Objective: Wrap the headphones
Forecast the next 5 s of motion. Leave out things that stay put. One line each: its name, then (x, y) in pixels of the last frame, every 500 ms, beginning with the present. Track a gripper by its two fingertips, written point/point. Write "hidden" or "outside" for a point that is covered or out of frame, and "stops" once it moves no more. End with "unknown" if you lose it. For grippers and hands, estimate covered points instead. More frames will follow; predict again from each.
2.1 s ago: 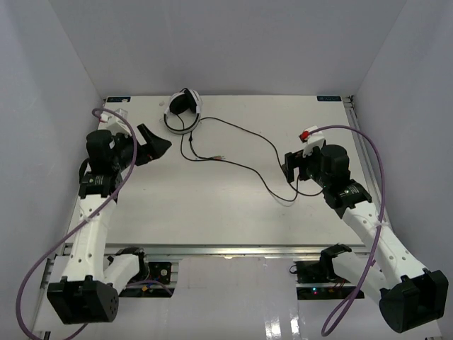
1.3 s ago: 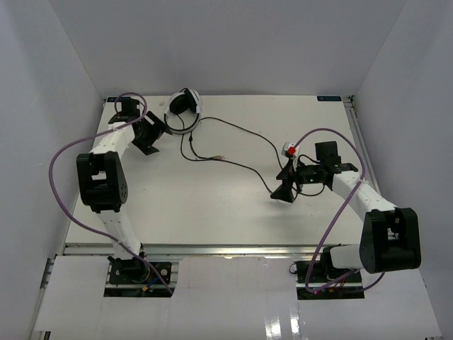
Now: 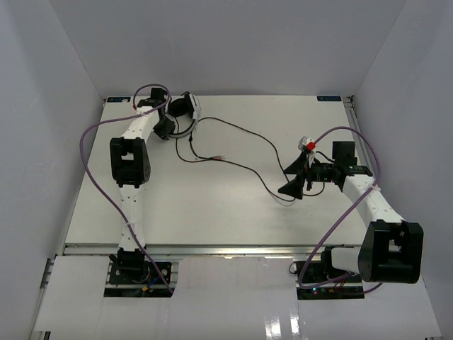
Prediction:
white and black headphones: (181, 115) (187, 136) (193, 120) (202, 130) (203, 123) (194, 98) (167, 52) (203, 135) (220, 162) (221, 134) (240, 138)
black headphone cable: (243, 158) (244, 167) (257, 167) (256, 170) (252, 169) (245, 162) (240, 155) (250, 167) (267, 166) (263, 163) (262, 163)
robot's left gripper: (166, 140)/(171, 135) (165, 145)/(166, 145) (162, 113)/(163, 113) (178, 136)/(179, 136) (184, 130)/(185, 129) (187, 116)/(187, 115) (154, 71)/(154, 69) (172, 133)/(174, 133) (193, 153)/(194, 153) (191, 136)/(193, 136) (220, 143)/(222, 143)
robot's right gripper: (278, 189)/(283, 172) (280, 203)/(284, 183) (259, 168)/(264, 145) (229, 155)/(228, 133) (219, 161)/(218, 140) (195, 182)/(188, 167) (199, 193)/(199, 193) (239, 155)/(239, 155) (248, 123)/(248, 123) (243, 142)/(243, 141) (227, 131)/(227, 131)

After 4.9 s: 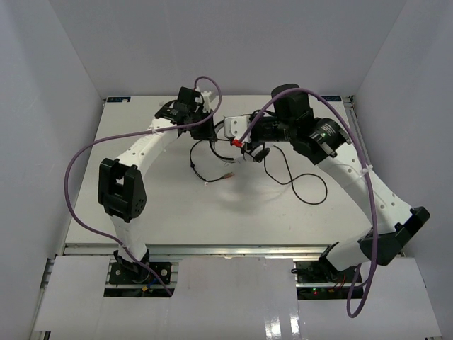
white and black headphones: (239, 140) (241, 133) (240, 173) (245, 167) (252, 97) (226, 85) (235, 138) (238, 165) (235, 167) (227, 101) (214, 132)
black headphone cable: (262, 163) (264, 164) (266, 161) (259, 161) (243, 152) (242, 152) (249, 153) (255, 152) (258, 152) (245, 147) (240, 158)
robot's left gripper: (215, 139)/(216, 139) (220, 136)/(221, 136) (216, 164)/(218, 165) (234, 150)/(235, 151) (223, 87)/(224, 87) (186, 73)/(187, 72) (219, 158)/(220, 157) (212, 169)/(213, 169) (206, 173)/(208, 173) (192, 95)/(194, 95) (183, 126)/(185, 126)
robot's right gripper: (229, 129)/(229, 129) (232, 136)/(232, 136) (257, 109)/(257, 108) (240, 142)/(241, 136) (217, 186)/(215, 184) (233, 179)/(233, 179) (252, 115)/(252, 114) (280, 99)/(280, 99) (288, 98)/(288, 98) (254, 160)/(254, 160) (230, 158)/(230, 157)

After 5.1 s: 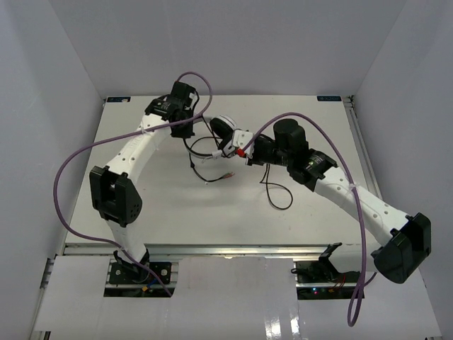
white and black headphones: (212, 138) (229, 166) (242, 185) (239, 110) (220, 102) (202, 141) (230, 161) (248, 154) (240, 96) (211, 100) (227, 169)
black headphone cable: (239, 160) (243, 165) (244, 166) (233, 140) (221, 134) (215, 147) (229, 155) (237, 152) (230, 124) (225, 131) (236, 170)
robot's left gripper: (185, 136)/(187, 136) (205, 165)/(207, 166) (227, 166)/(228, 167) (205, 99)/(207, 100) (178, 82)/(180, 82) (174, 134)/(176, 134) (219, 167)/(221, 167) (241, 145)/(242, 146) (201, 73)/(203, 73) (173, 109)/(175, 109) (203, 157)/(205, 157)
robot's right gripper: (235, 149)/(235, 149) (250, 133)/(250, 132) (249, 143)/(250, 139) (245, 188)/(244, 186) (235, 188)/(235, 188) (255, 138)/(255, 137) (256, 120)/(256, 119) (247, 152)/(247, 146) (236, 195)/(235, 194) (235, 144)/(235, 144) (254, 120)/(254, 119)

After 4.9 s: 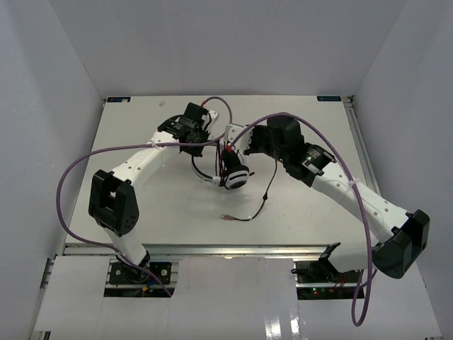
white and black headphones: (222, 166) (241, 175) (251, 143) (230, 106) (228, 159) (232, 184) (235, 172) (225, 166) (223, 168) (219, 170) (217, 171)
black headphone cable: (232, 172) (244, 162) (241, 142) (230, 118) (229, 158) (231, 171) (231, 161) (222, 161) (220, 166) (218, 165) (216, 165)
robot's left gripper: (195, 152)/(196, 152) (225, 154)/(226, 155) (235, 111)/(236, 112) (194, 96)/(196, 96) (204, 153)/(205, 153) (222, 161)/(223, 162) (225, 144)/(226, 145) (208, 148)/(209, 148) (200, 159)/(201, 158) (194, 158)/(202, 157) (190, 155)/(208, 152)
robot's right gripper: (249, 128)/(249, 128) (267, 120)/(267, 119) (241, 167)/(240, 166) (236, 156)/(236, 155) (260, 148)/(260, 148) (245, 137)/(245, 135) (245, 150)/(245, 150) (240, 163)/(240, 163) (234, 179)/(236, 178) (250, 179)/(258, 176) (263, 175)/(276, 163)

